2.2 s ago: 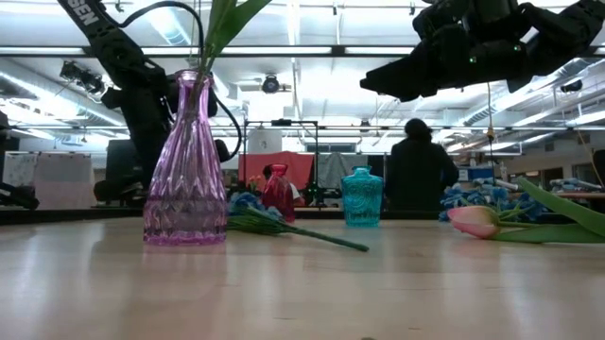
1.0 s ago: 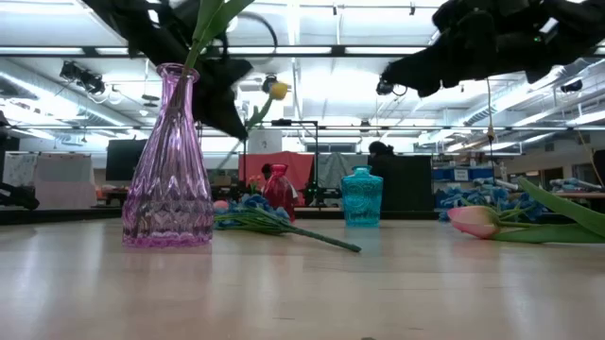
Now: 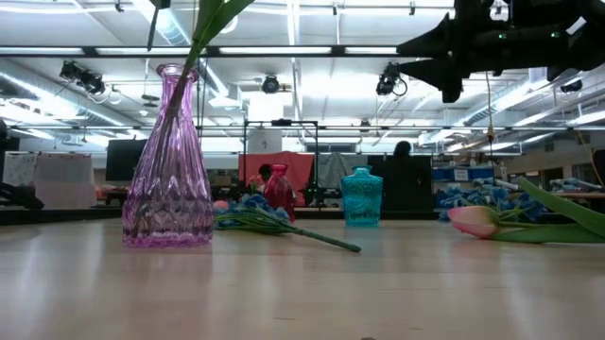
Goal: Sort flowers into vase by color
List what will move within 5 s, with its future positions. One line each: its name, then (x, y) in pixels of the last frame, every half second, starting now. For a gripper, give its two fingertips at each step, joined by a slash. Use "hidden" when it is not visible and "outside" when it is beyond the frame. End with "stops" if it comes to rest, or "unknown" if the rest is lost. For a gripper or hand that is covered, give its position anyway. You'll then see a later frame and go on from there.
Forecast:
purple glass vase: (169, 164) (169, 164) (169, 164) (172, 165) (187, 168) (194, 170) (190, 172) (184, 172) stops
tulip with broad green leaves: (194, 57) (194, 57) (194, 57) (197, 57) (208, 59) (206, 61) (191, 62) stops
yellow tulip: (156, 14) (165, 16) (176, 20) (189, 38) (204, 62) (211, 76) (209, 83) (201, 80) stops
robot's left gripper: outside outside outside outside (213, 55)/(213, 55) (217, 85)/(214, 83) (206, 81)/(193, 72) (191, 76)/(176, 67) (158, 78)/(141, 65) outside outside
robot's right gripper: (396, 51)/(397, 68) (396, 58)/(401, 74) (396, 60)/(401, 75) (396, 60)/(401, 75) (396, 60)/(401, 75) (396, 60)/(401, 75) (396, 58)/(401, 74) (396, 58)/(401, 73) (396, 67)/(401, 83) (389, 66)/(395, 83) (377, 75)/(384, 92)

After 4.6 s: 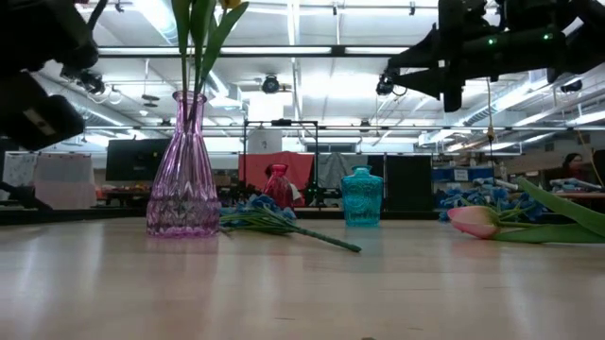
pink tulip: hidden hidden hidden hidden (37, 274) (5, 108) (53, 150) (121, 168) (142, 209) (147, 236) (147, 236)
robot's left gripper: outside outside outside outside outside outside (76, 151)/(76, 151) (137, 161)/(137, 161) (169, 148)/(169, 148) (82, 152)/(79, 152) (75, 53)/(72, 52)
robot's right gripper: (388, 64)/(393, 81) (374, 81)/(381, 99) (373, 83)/(384, 102) (381, 79)/(392, 100) (380, 72)/(391, 93) (377, 68)/(386, 91) (328, 24)/(338, 51) (299, 57)/(312, 81) (238, 117)/(255, 117) (199, 112)/(226, 122) (133, 187)/(170, 190)

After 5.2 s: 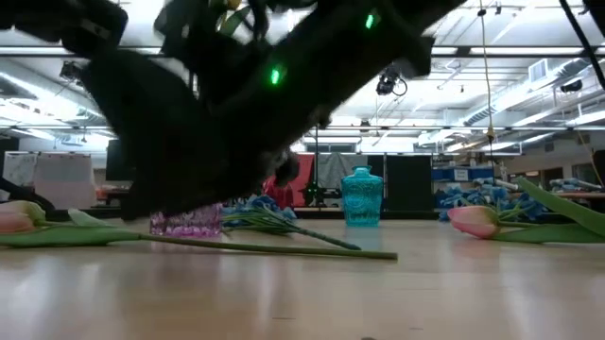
pink tulip: (147, 236) (148, 236) (210, 210) (285, 164) (324, 113) (296, 62) (284, 53) (275, 45) (279, 21) (269, 24) (259, 26)
robot's left gripper: (76, 13)/(73, 11) outside outside outside (160, 8)/(160, 8) (186, 45)/(186, 44) (193, 36)/(193, 36) (211, 70)/(211, 70) (234, 80)/(234, 79) (267, 91)/(267, 85) (274, 82)/(274, 75)
robot's right gripper: (129, 214)/(166, 211) (141, 245)/(164, 240) (229, 242)/(230, 242) (393, 137)/(393, 137) (325, 125)/(325, 125) (301, 63)/(301, 63) (277, 54)/(277, 54) (273, 42)/(273, 42) (274, 6)/(274, 7) (253, 23)/(253, 23) (255, 9)/(255, 9)

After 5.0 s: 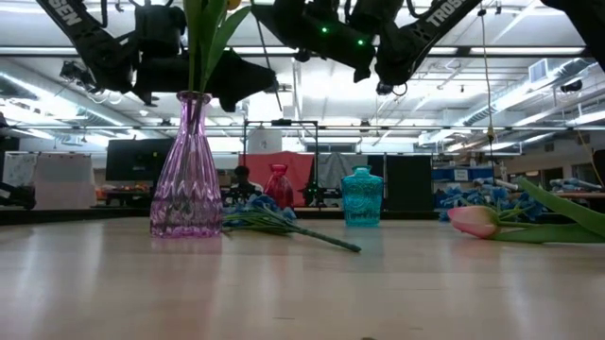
pink tulip: (259, 26) (259, 40) (260, 53) (260, 65) (261, 66) (271, 57) (279, 73) (284, 93) (284, 112) (285, 125) (290, 130)
red glass vase: (278, 195) (278, 195) (278, 195) (278, 195) (278, 195) (278, 195) (278, 195) (284, 195) (297, 195) (304, 195) (307, 195)
robot's left gripper: (274, 82)/(274, 75) (274, 82)/(274, 82) (268, 104)/(268, 104) (262, 125)/(262, 125) (260, 122)/(262, 119) (231, 100)/(232, 95) stops
robot's right gripper: (255, 9)/(255, 9) (249, 14)/(250, 16) (244, 42)/(252, 49) (249, 63)/(255, 67) (253, 72)/(253, 72) (264, 67)/(265, 67) (272, 78)/(273, 78) (276, 99)/(277, 99) (278, 127)/(279, 127) (281, 142)/(281, 142) (277, 144)/(281, 145)

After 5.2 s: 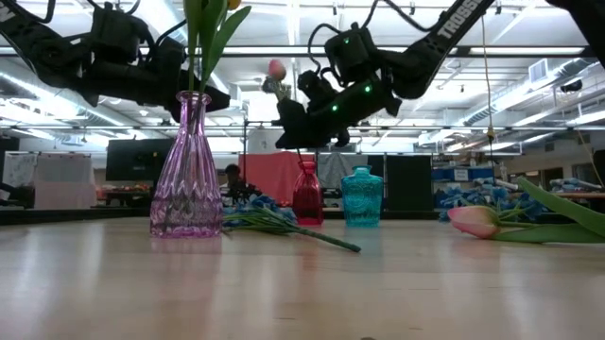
robot's left gripper: (229, 104)/(230, 98) (228, 96)/(227, 90) (197, 58)/(195, 51) (176, 43)/(174, 35) (155, 27)/(153, 23) (159, 41)/(158, 37) (162, 51)/(161, 47) (164, 60)/(162, 56) (164, 63)/(163, 59) (163, 57)/(162, 53) (163, 55)/(161, 51)
robot's right gripper: (278, 144)/(285, 145) (300, 127)/(311, 129) (321, 126)/(334, 127) (362, 64)/(374, 71) (411, 120)/(422, 131) (434, 167)/(450, 174) (336, 136)/(351, 145) (392, 138)/(404, 145) (582, 101)/(595, 110) outside outside

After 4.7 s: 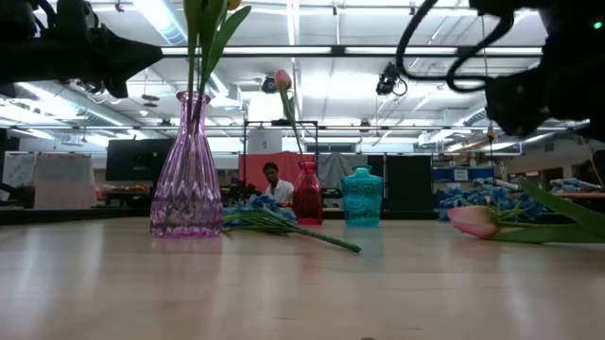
pink tulip: (544, 223) (544, 223) (536, 226) (425, 130) (343, 68) (312, 58) (304, 86) (295, 123) (293, 126) hidden (293, 126)
robot's left gripper: (163, 55)/(162, 52) (163, 55)/(161, 51) (163, 55)/(162, 51) (164, 60)/(162, 57) (164, 60)/(162, 57) (160, 49)/(158, 44) (155, 37)/(152, 32) (155, 39)/(152, 34) (157, 44)/(154, 39) stops
robot's right gripper: outside outside outside (454, 133)/(454, 133) (317, 66)/(317, 66) (314, 58)/(314, 58) (304, 97)/(304, 97) (306, 112)/(313, 115) (296, 139)/(306, 144) (272, 203)/(286, 204) (293, 219)/(309, 217)

